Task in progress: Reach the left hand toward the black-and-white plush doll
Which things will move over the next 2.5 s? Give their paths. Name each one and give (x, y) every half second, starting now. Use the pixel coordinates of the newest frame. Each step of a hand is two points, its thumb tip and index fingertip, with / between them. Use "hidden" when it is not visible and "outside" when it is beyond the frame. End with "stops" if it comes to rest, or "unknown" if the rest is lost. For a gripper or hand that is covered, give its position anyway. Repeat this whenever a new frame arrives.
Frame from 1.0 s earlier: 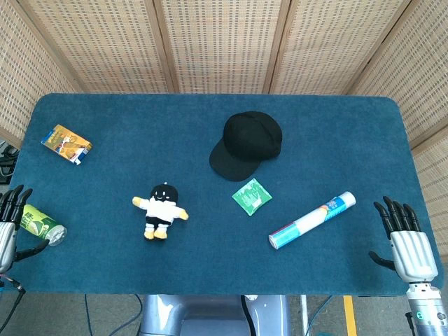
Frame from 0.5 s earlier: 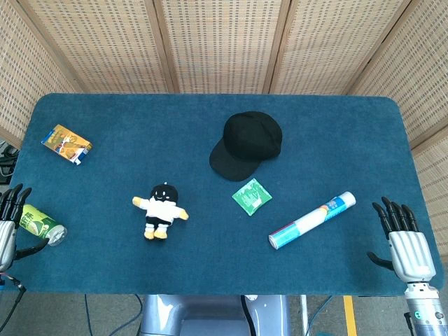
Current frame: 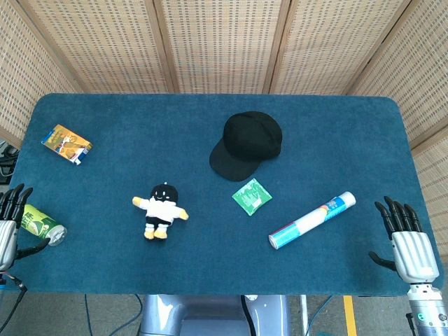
left robot hand: (50, 239)/(33, 188) (57, 233)/(45, 186) (88, 210)/(87, 184) (117, 203)/(120, 187) (130, 207)/(133, 192) (136, 207)/(140, 192)
right robot hand: (370, 253)/(375, 202) (366, 255)/(370, 204) (366, 255)/(370, 204) (365, 254)/(372, 204) (364, 256)/(370, 204) (361, 258)/(365, 207)

